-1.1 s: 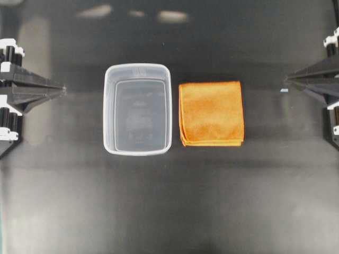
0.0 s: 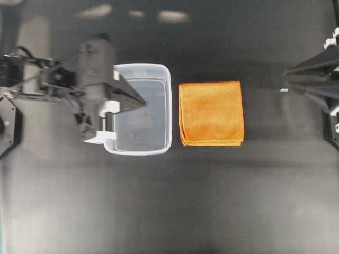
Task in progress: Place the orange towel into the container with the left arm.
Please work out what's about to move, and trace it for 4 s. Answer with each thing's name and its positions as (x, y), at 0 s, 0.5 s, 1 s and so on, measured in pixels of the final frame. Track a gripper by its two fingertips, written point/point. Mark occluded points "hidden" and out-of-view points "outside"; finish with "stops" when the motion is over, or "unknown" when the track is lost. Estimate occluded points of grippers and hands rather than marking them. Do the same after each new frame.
orange towel: (211, 114) (211, 114) (211, 114) (211, 114) (213, 115) (207, 107) (168, 96) (154, 97) (141, 98)
robot's left gripper: (144, 100)/(144, 104) (187, 77)/(187, 118) (212, 88)/(213, 123) (210, 98)/(211, 130) (209, 119)/(209, 124) (218, 101)/(218, 107) (158, 89)/(158, 95) (136, 93)/(136, 99) (136, 93)/(135, 99)
robot's right gripper: (291, 89)/(288, 68) (297, 97)/(291, 54) (306, 93)/(299, 48) (306, 92)/(299, 48) (306, 94)/(298, 50) (308, 93)/(300, 50) (312, 92)/(304, 48) stops

